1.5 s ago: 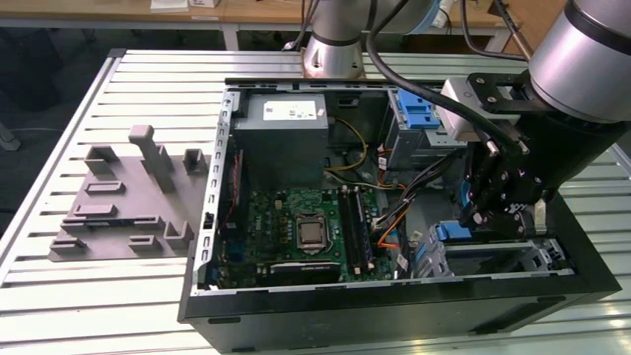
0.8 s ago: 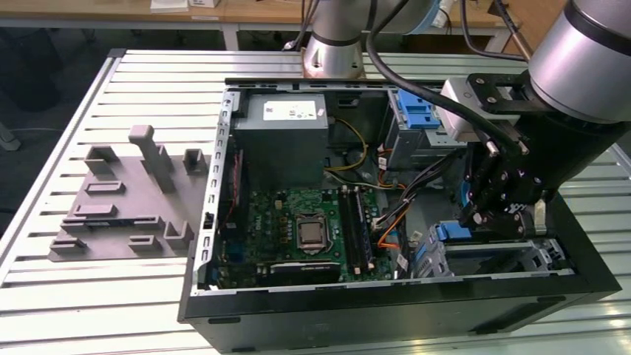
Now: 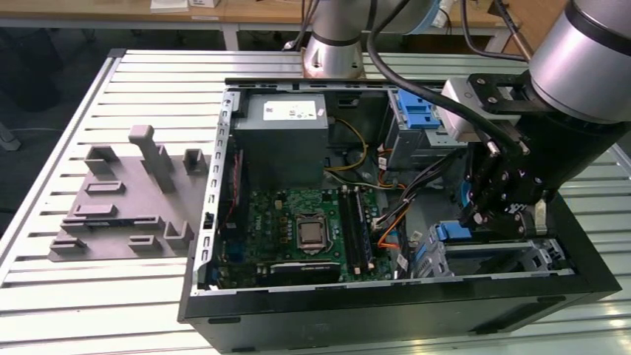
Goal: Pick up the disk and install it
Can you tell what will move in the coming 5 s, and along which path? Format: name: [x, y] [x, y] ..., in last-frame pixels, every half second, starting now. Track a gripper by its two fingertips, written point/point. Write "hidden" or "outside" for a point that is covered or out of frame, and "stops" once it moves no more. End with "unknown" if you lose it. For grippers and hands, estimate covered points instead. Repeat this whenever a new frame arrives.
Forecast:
gripper: [469, 221]/[469, 221] [480, 221]/[480, 221] [489, 220]/[489, 220] [492, 219]/[492, 219] [498, 216]/[498, 216] [503, 211]/[503, 212] [504, 209]/[505, 209] [507, 205]/[507, 206] [509, 198]/[509, 198] [506, 190]/[506, 190] [506, 189]/[506, 190]

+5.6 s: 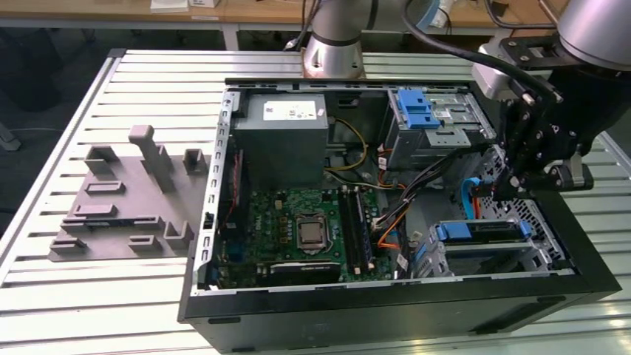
gripper: [504, 187]/[505, 188] [502, 186]/[505, 192] [500, 185]/[505, 196] [499, 188]/[504, 198] [500, 191]/[502, 196] [500, 192]/[502, 196] [497, 193]/[499, 197] [497, 198]/[499, 203] stops

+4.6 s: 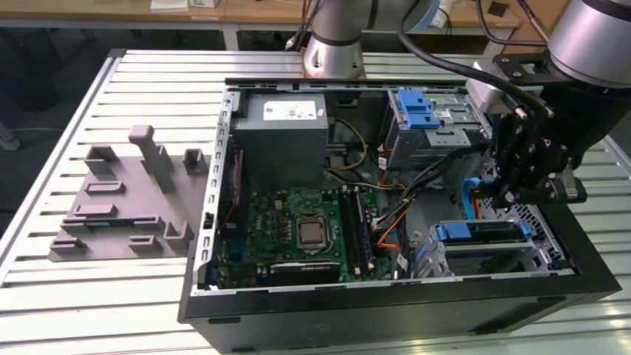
gripper: [496, 195]/[501, 205] [496, 195]/[501, 204] [497, 197]/[499, 201] [495, 197]/[497, 201] [494, 201]/[497, 205] [497, 208]/[499, 212] [497, 208]/[499, 213] [500, 209]/[502, 213] [500, 212]/[502, 216] stops

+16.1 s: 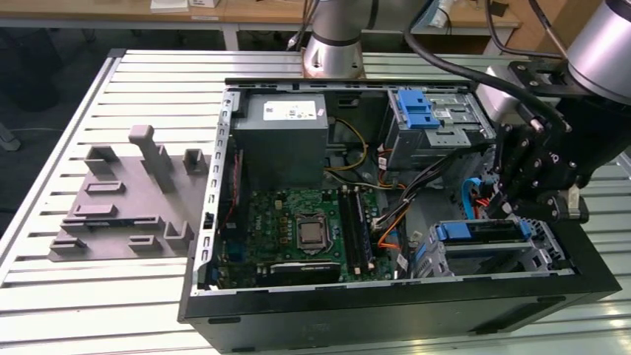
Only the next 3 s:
gripper: [496, 213]/[496, 214] [498, 209]/[499, 209] [493, 209]/[493, 209] [494, 204]/[494, 204] [498, 196]/[499, 197] [496, 190]/[496, 191] [491, 183]/[492, 183]

